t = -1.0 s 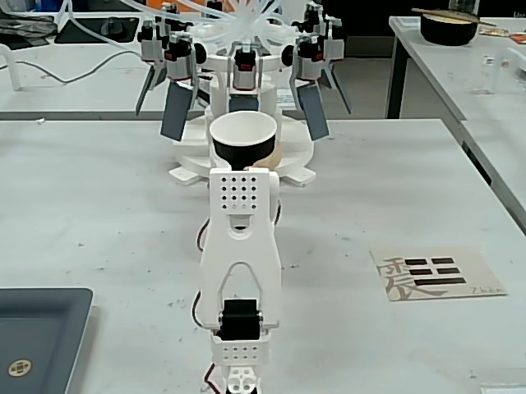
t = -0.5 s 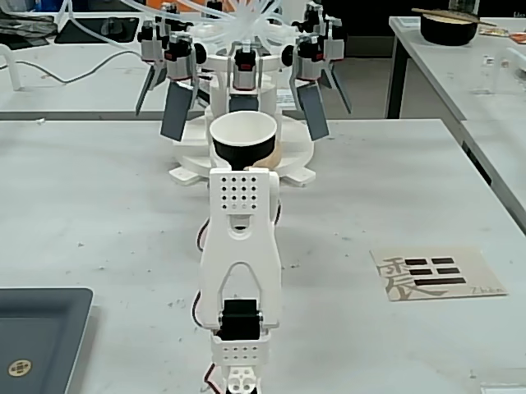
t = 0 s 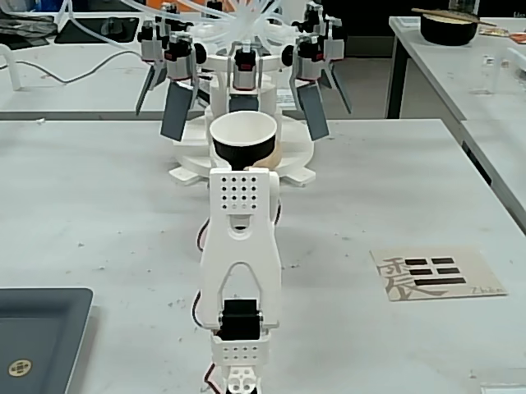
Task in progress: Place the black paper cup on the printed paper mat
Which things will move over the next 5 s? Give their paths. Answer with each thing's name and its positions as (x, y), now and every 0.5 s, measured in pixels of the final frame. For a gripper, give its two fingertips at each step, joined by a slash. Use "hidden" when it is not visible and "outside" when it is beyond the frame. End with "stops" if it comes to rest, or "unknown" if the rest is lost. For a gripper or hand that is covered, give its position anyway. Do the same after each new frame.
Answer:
black paper cup: (243, 156) (243, 158) (244, 161) (270, 171) (295, 182) (341, 202) (389, 203) (425, 207) (436, 219) (440, 230) (438, 231)
gripper: (251, 150)/(247, 150) (251, 152)/(247, 152) (253, 155)/(249, 156) (267, 174)/(263, 174) (299, 182)/(295, 182) (351, 202)/(348, 201) (395, 199)/(393, 198) (432, 201)/(429, 199) (446, 207)/(443, 206) (443, 222)/(441, 221) (453, 226)/(434, 216)

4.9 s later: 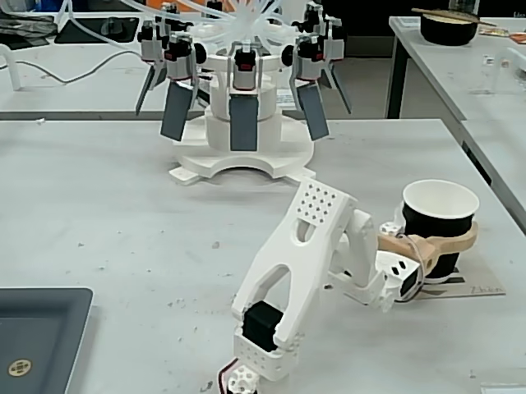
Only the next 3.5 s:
gripper: (446, 223)/(434, 218) (461, 247)/(412, 219) (447, 238)/(395, 208) (433, 203)/(392, 183) (362, 162)/(345, 157) (289, 155)/(282, 154) (236, 151)/(230, 152) (235, 137)/(229, 137)

